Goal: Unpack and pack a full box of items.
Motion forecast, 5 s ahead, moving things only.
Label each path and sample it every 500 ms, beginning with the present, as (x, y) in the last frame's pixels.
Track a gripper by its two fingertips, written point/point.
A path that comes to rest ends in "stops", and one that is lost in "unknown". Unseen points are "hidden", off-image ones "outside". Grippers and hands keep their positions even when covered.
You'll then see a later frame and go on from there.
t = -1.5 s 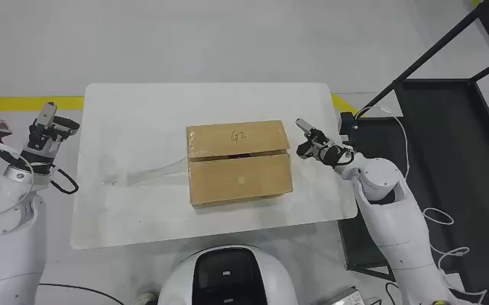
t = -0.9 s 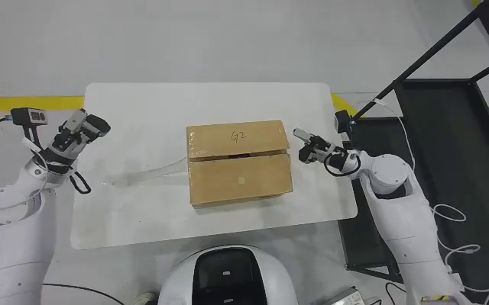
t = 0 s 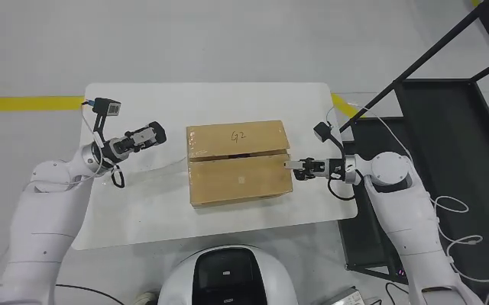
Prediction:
cardboard box: (239, 163) (237, 164) (235, 165) (230, 165) (228, 165) (227, 169) (227, 175) (228, 176) (230, 171) (231, 168) (231, 160)
robot's left gripper: (167, 129)/(152, 133) (176, 130)/(170, 140) (182, 135)/(181, 143) (182, 140)/(178, 147) (178, 140)/(171, 148) (175, 139)/(165, 147) (177, 145)/(165, 151) (177, 155)/(166, 159) (185, 155)/(172, 154) (184, 126)/(159, 122) (189, 93)/(169, 84)
robot's right gripper: (285, 164)/(293, 170) (285, 160)/(291, 166) (279, 166)/(281, 171) (282, 165)/(279, 170) (275, 168)/(273, 170) (276, 166)/(268, 171) (269, 222)/(265, 218) (263, 228)/(265, 221) (261, 211)/(267, 207) (268, 202)/(272, 200) (277, 199)/(279, 198)

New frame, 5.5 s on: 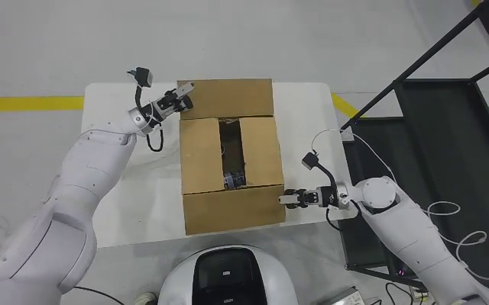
cardboard box: (231, 158) (231, 160) (232, 167) (232, 161) (237, 160) (243, 162) (243, 162) (243, 162) (243, 162) (240, 162) (237, 162)
hollow metal cylinder: (218, 151) (218, 151) (219, 152) (219, 152) (219, 152) hidden hidden hidden hidden hidden (227, 155)
spray can with red cap: (231, 180) (231, 180) (233, 181) (233, 181) (237, 182) (242, 184) stops
robot's left gripper: (192, 97)/(191, 85) (185, 98)/(193, 84) (185, 107)/(200, 102) (167, 102)/(172, 98) (188, 127)/(190, 126) (180, 115)/(177, 113) (158, 135)/(138, 132) (155, 142)/(132, 140) (146, 130)/(131, 128) (138, 120)/(120, 119) (108, 101)/(68, 108)
robot's right gripper: (281, 199)/(282, 198) (281, 201)/(283, 200) (281, 202)/(283, 200) (286, 203)/(286, 199) (297, 199)/(297, 195) (293, 185)/(299, 186) (243, 167)/(266, 174) (232, 167)/(256, 174) (218, 175)/(244, 179) (214, 166)/(220, 180) (155, 180)/(179, 183)

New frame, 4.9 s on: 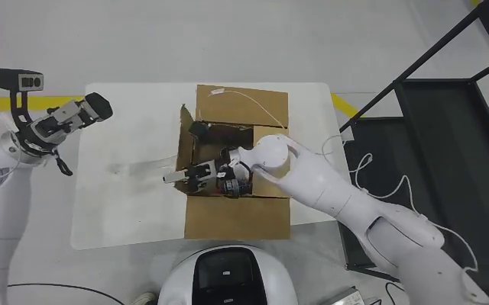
robot's left gripper: (111, 100)/(75, 106) (148, 129)/(127, 123) (160, 142)/(157, 135) (183, 170)/(184, 167) (187, 182)/(192, 179) (193, 178)/(195, 174) (206, 143)/(202, 143) (235, 127)/(246, 124) (239, 130)/(251, 127) (255, 140)/(275, 133) (279, 122)/(286, 114)
robot's right gripper: (165, 177)/(184, 183) (146, 182)/(174, 182) (205, 161)/(217, 165) (280, 141)/(284, 157) (289, 129)/(297, 150) (289, 120)/(296, 142) (297, 132)/(299, 147) (305, 144)/(304, 156) (305, 144)/(304, 156) (283, 165)/(283, 173) (258, 195)/(264, 199)

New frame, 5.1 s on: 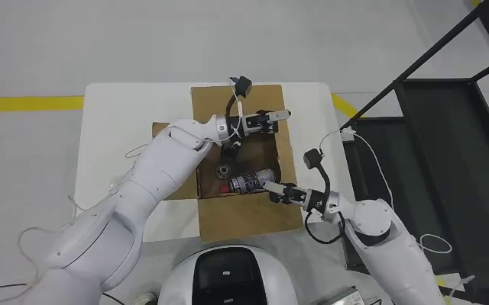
hollow metal cylinder: (228, 154) (229, 153) (229, 153) (228, 153) (222, 154) stops
round metal flange: (223, 172) (225, 171) (225, 171) (223, 171) (216, 172) stops
robot's left gripper: (282, 121)/(288, 113) (264, 102)/(257, 100) (190, 114)/(179, 131) (160, 128)/(143, 142) (162, 132)/(140, 142) (157, 135)/(130, 139) (150, 134)/(125, 134) (143, 127)/(122, 128) (113, 117)/(93, 113) stops
robot's right gripper: (265, 184)/(269, 189) (334, 143)/(322, 155) (320, 126)/(321, 145) (291, 130)/(299, 150) (286, 127)/(290, 151) (240, 143)/(270, 146) (220, 157)/(256, 151) (210, 158)/(246, 147) (200, 161)/(235, 148) (202, 158)/(225, 150) (207, 154)/(219, 150)

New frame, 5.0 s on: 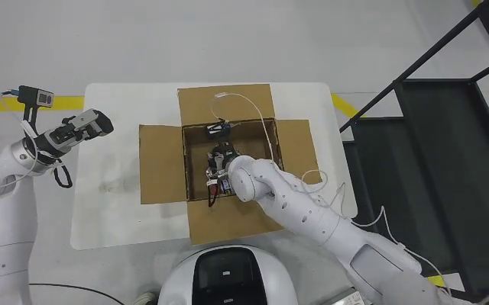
hollow metal cylinder: (219, 153) (263, 138) (307, 122) (324, 124) (324, 137) stops
robot's right gripper: (207, 154)/(219, 150) (247, 139)/(260, 135) (315, 110)/(326, 113) (323, 116)/(332, 121) (319, 130)/(328, 134) (317, 134)/(326, 138) (313, 124)/(337, 137) (295, 108)/(333, 111) (246, 156)/(281, 135) stops

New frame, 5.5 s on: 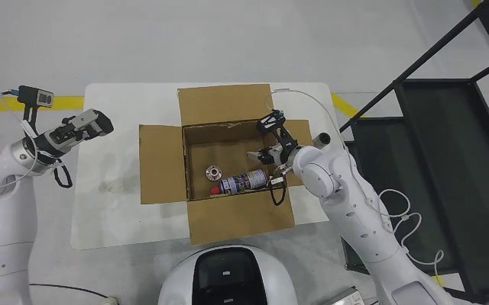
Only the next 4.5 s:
round metal flange: (213, 173) (213, 173) (213, 173) (213, 173) (213, 173) (213, 173) (214, 171) (216, 169) (219, 168) (228, 169)
robot's left gripper: (113, 117)/(93, 113) (113, 117)/(93, 113) (113, 117)/(93, 113) (113, 117)/(93, 113) (96, 112)/(75, 100) stops
robot's right gripper: (246, 156)/(281, 135) (246, 156)/(281, 135) (220, 168)/(247, 137) (211, 182)/(229, 148) (205, 186)/(221, 151) (208, 182)/(218, 156) (209, 181)/(216, 161) (211, 166)/(212, 164) (210, 165)/(211, 163) (229, 165)/(230, 163)

